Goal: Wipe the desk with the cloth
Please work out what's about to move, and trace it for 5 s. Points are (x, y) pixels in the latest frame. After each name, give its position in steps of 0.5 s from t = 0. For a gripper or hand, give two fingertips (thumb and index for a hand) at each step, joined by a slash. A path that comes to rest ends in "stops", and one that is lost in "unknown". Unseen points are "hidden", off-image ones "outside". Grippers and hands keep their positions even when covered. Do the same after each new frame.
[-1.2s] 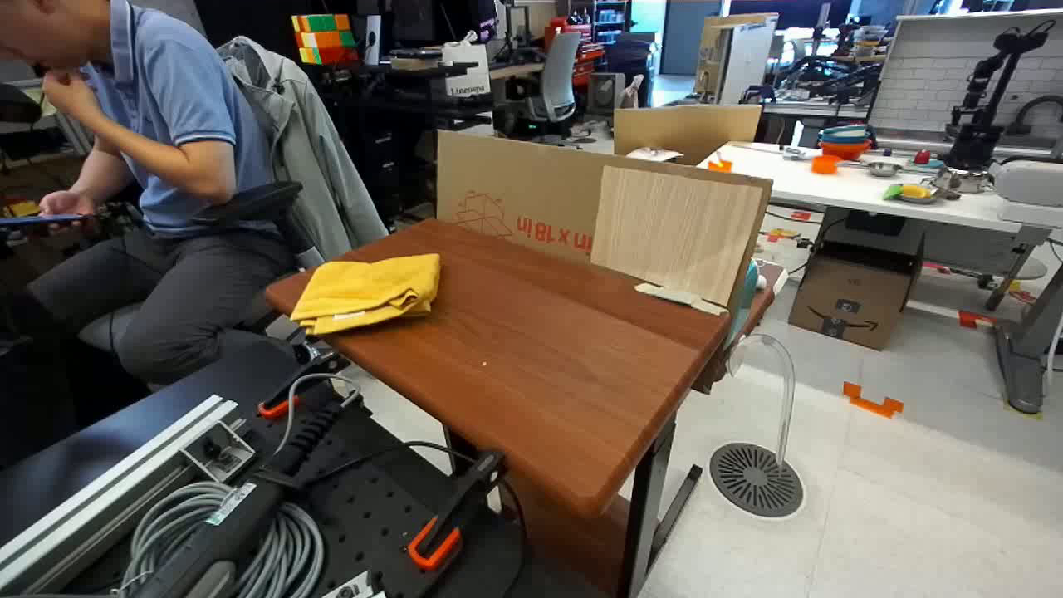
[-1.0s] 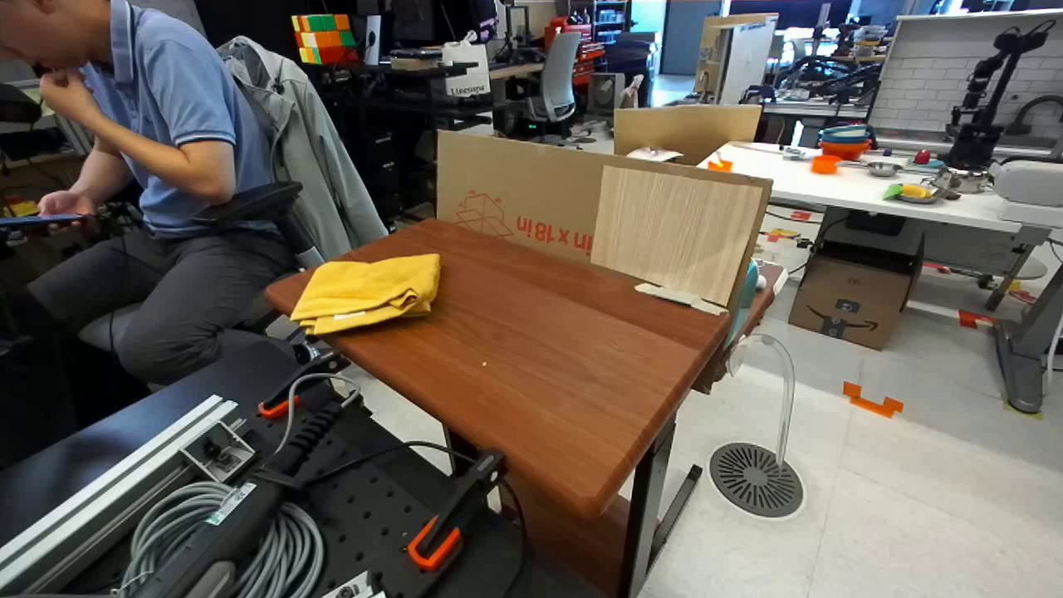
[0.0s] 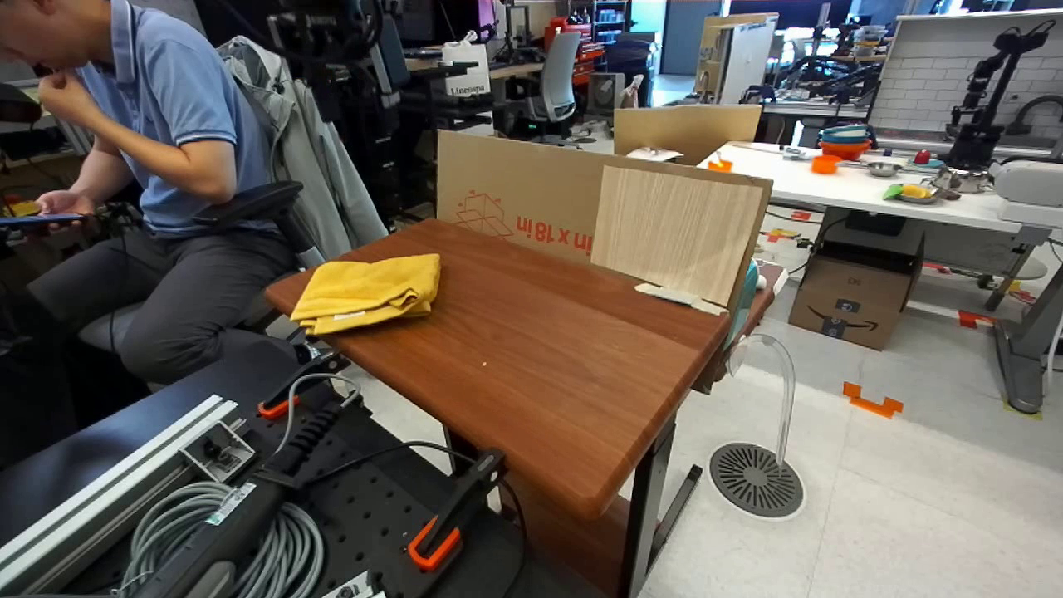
yellow cloth: (369, 292) (369, 292) (369, 292) (371, 293) (412, 302) (452, 310) (492, 326) (542, 356) (553, 359) (488, 317) (422, 276)
robot gripper: (316, 113)/(392, 105) (322, 237)/(387, 234) (315, 255)/(383, 257) (312, 277)/(370, 287) (361, 289)/(421, 300) (409, 302)/(471, 314) (454, 320)/(515, 339) (501, 349)/(557, 378) (509, 351)/(561, 380) (446, 311)/(494, 331) (382, 271)/(427, 281)
human hand on the right: (63, 73)/(45, 75) (67, 73)/(50, 73) (69, 73)/(52, 73) (71, 73)/(55, 73) (69, 73)/(53, 73) (68, 73)/(51, 73) (68, 72)/(51, 72) (65, 68)/(50, 69) (61, 64)/(46, 64) (68, 67)/(50, 58) (75, 70)/(53, 51)

